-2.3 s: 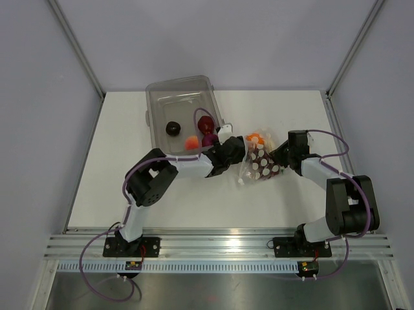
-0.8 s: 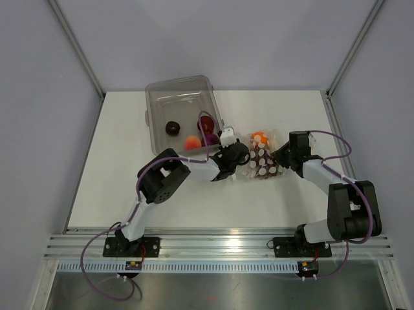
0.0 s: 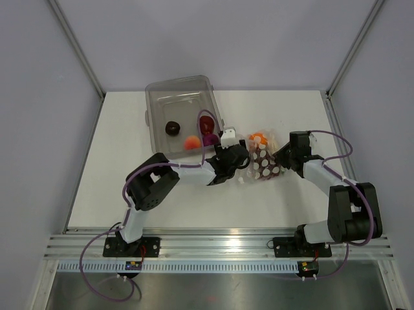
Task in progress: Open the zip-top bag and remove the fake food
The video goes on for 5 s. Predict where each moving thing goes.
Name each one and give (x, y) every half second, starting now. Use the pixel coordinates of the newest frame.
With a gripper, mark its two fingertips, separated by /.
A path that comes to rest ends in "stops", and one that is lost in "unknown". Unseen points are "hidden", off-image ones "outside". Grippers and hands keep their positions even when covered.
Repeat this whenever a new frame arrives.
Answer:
fake orange: (258, 140) (258, 140) (259, 140) (254, 139) (250, 139) (249, 140) (248, 141) (248, 142) (247, 142) stops
robot's left gripper: (229, 154)/(244, 152) (229, 152)/(246, 150) (229, 153)/(247, 151) (233, 149)/(251, 147) (232, 150)/(249, 147) (233, 152)/(248, 150) (236, 153)/(244, 151) (232, 153)/(240, 152) (229, 154)/(238, 153) (222, 156)/(230, 154) (193, 137)/(201, 134)
robot's right gripper: (274, 155)/(276, 157) (280, 140)/(285, 144) (268, 132)/(276, 138) (257, 130)/(266, 135) (255, 133)/(263, 137) (255, 134)/(263, 138) stops

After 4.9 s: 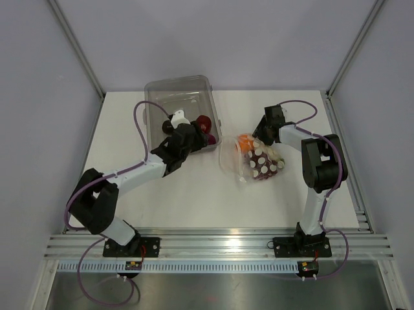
clear zip-top bag with white dots: (252, 158) (252, 158) (252, 158) (252, 158) (252, 158) (252, 158) (252, 159) (251, 160) (251, 161) (254, 163) (258, 167)
fake orange: (245, 143) (245, 143) (245, 143) (245, 143) (245, 143) (244, 144) (244, 144) (243, 145) (243, 146) (248, 148) (253, 152)
dark red fake grapes: (263, 164) (263, 164) (263, 164) (263, 164) (263, 165) (262, 165) (262, 166) (262, 166) (262, 167) (263, 170) (267, 176)
white and green fake vegetable: (271, 154) (271, 154) (271, 154) (271, 154) (271, 154) (271, 154) (270, 155) (270, 155) (270, 156) (273, 160) (276, 166)
robot's left gripper: (198, 139)/(206, 136) (175, 131)/(182, 126) (167, 138)/(174, 133) (161, 142)/(177, 131) (161, 140)/(177, 129) (184, 146)/(200, 138) (192, 147)/(208, 142) (195, 148)/(211, 143) (199, 149)/(214, 145) (211, 157)/(225, 155) (221, 161)/(235, 159)
robot's right gripper: (254, 136)/(261, 141) (254, 137)/(261, 141) (254, 137)/(261, 141) (254, 137)/(261, 141) (254, 137)/(261, 142) (253, 135)/(264, 142) (253, 133)/(265, 141) (255, 141)/(263, 146) (259, 144)/(259, 144) (266, 145)/(266, 145) (271, 152)/(271, 152)

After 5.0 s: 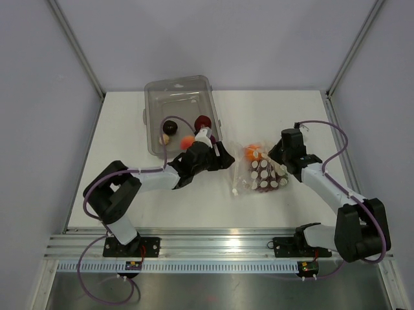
fake orange: (253, 152) (254, 153) (254, 153) (252, 154) (253, 155) (251, 157) (244, 159) (238, 159) (235, 158) stops
dark red fake grapes: (267, 176) (268, 176) (268, 176) (269, 177) (269, 175) (266, 174) (263, 174) (261, 174) stops
white and green fake vegetable: (276, 166) (278, 167) (278, 167) (278, 166) (279, 165) (276, 165) (273, 165) (269, 165) stops
robot's left gripper: (221, 161)/(234, 159) (229, 161)/(242, 159) (234, 165)/(244, 160) (238, 170)/(248, 164) (238, 162)/(250, 156) (234, 159)/(250, 154) (234, 156)/(251, 153) (232, 157)/(249, 154) (229, 157)/(246, 155) stops
robot's right gripper: (270, 152)/(270, 152) (269, 152)/(276, 157) (266, 138)/(274, 143) (259, 140)/(266, 144) (253, 142)/(261, 146) (250, 143)/(256, 146) (243, 144)/(250, 147) (241, 146)/(248, 149) (239, 146)/(246, 149) (241, 146)/(247, 150) (251, 143)/(260, 147)

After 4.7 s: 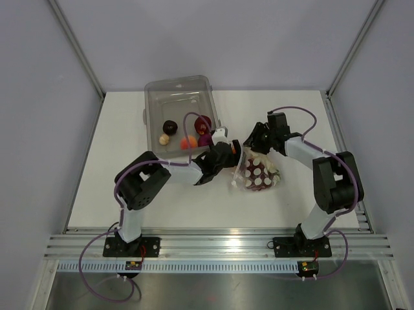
fake orange: (234, 157) (234, 158) (232, 157) (216, 150) (193, 134) (179, 123) (174, 131) (173, 132) (176, 133) stops
robot's left gripper: (229, 156)/(244, 154) (229, 158)/(244, 156) (226, 156)/(242, 154) (213, 153)/(228, 151) (181, 133)/(196, 126) (170, 123)/(184, 115) (164, 131)/(179, 124) (165, 133)/(179, 126) (159, 136)/(176, 126) (171, 132)/(188, 123) (191, 153)/(206, 149)
robot's right gripper: (244, 145)/(251, 149) (253, 144)/(262, 149) (254, 147)/(264, 152) (254, 147)/(263, 152) (253, 148)/(262, 152) (252, 148)/(261, 152) (252, 147)/(261, 152) (252, 148)/(261, 152) (251, 148)/(260, 152) (252, 148)/(260, 153) (255, 148)/(264, 152)

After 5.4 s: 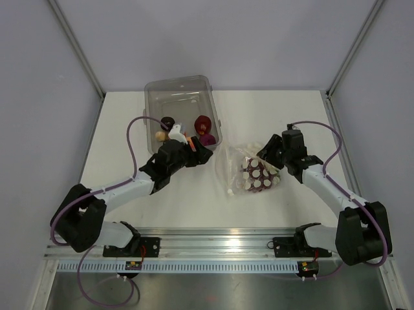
clear zip-top bag with white dots: (248, 169) (248, 169) (249, 169) (250, 169) (251, 168) (252, 167) (253, 167) stops
white and green fake vegetable: (265, 161) (264, 161) (264, 160) (264, 160) (263, 158) (261, 155) (260, 153) (261, 152) stops
robot's left gripper: (199, 154)/(212, 152) (213, 161)/(223, 160) (218, 166)/(226, 164) (224, 169)/(231, 167) (233, 169)/(240, 168) (234, 172)/(242, 171) (237, 174)/(245, 172) (238, 173)/(246, 171) (237, 166)/(247, 164) (228, 171)/(239, 169) (222, 170)/(232, 167)
robot's right gripper: (258, 154)/(266, 159) (262, 154)/(269, 160) (264, 154)/(272, 160) (264, 153)/(272, 158) (263, 155)/(270, 161) (261, 154)/(268, 160) (256, 154)/(263, 160) (256, 155)/(262, 160) (262, 155)/(269, 160) (266, 150)/(274, 155) (264, 154)/(274, 159)

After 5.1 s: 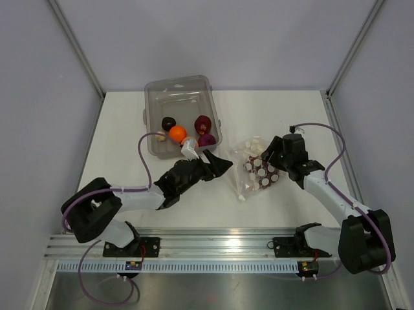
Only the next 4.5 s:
robot's left gripper: (220, 166)/(232, 162) (226, 161)/(239, 158) (233, 162)/(237, 161) (234, 159)/(234, 159) (233, 160)/(233, 160) (232, 160)/(232, 160) (230, 156)/(230, 156) (230, 154)/(231, 154) (226, 157)/(234, 155) (215, 163)/(222, 159)
robot's right gripper: (262, 155)/(273, 160) (261, 156)/(272, 160) (269, 155)/(279, 161) (279, 157)/(289, 165) (277, 160)/(287, 170) (281, 168)/(281, 168) (286, 169)/(286, 169) (289, 165)/(294, 173) (288, 161)/(296, 172) (287, 149)/(295, 161)

